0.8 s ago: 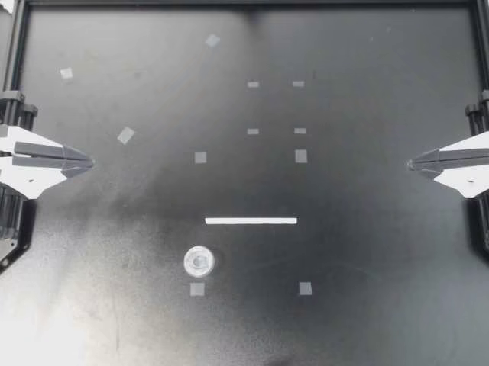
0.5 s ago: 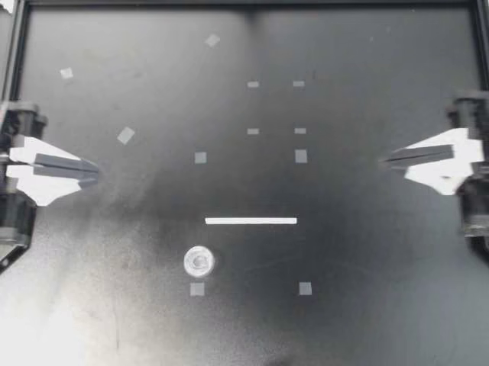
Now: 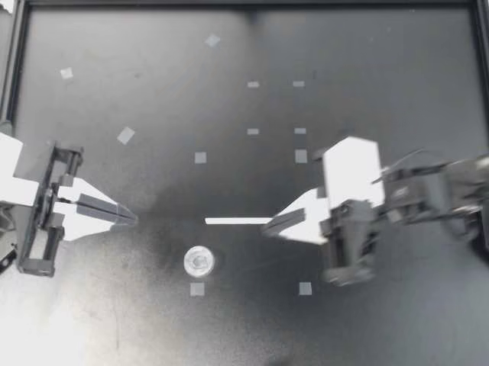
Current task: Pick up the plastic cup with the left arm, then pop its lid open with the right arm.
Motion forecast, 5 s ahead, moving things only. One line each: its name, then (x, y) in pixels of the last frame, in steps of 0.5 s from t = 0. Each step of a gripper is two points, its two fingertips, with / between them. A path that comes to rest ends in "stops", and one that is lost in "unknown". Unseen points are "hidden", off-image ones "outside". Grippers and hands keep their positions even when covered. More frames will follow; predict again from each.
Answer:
clear plastic cup with lid: (199, 262) (199, 262) (199, 262) (199, 262) (199, 262) (202, 261) (204, 263) (205, 263) (209, 260) (202, 229) (196, 196)
robot's left gripper: (125, 217)/(125, 217) (145, 235)/(145, 236) (160, 229)/(156, 261) (180, 240)/(175, 281) (188, 241)/(183, 282) (196, 243)/(191, 284) (198, 243)/(194, 285) (202, 249)/(199, 282) (199, 255)/(197, 276) (197, 212)/(195, 231) (191, 190)/(191, 208)
robot's right gripper: (278, 222)/(278, 222) (230, 245)/(230, 245) (222, 253)/(222, 253) (213, 257)/(213, 257) (213, 257)/(213, 257) (219, 258)/(219, 258) (221, 259)/(221, 259) (221, 259)/(221, 259) (229, 256)/(229, 256) (280, 219)/(280, 212) (237, 194)/(233, 193)

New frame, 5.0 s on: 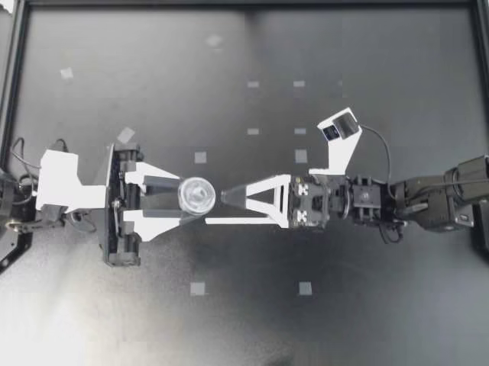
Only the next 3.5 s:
robot's left gripper: (191, 190)/(191, 208) (191, 192)/(191, 211) (191, 200)/(191, 219) stops
robot's right gripper: (237, 194)/(233, 193) (232, 198)/(222, 198) (275, 180)/(256, 153) (269, 203)/(260, 165) (264, 206)/(255, 170) stops

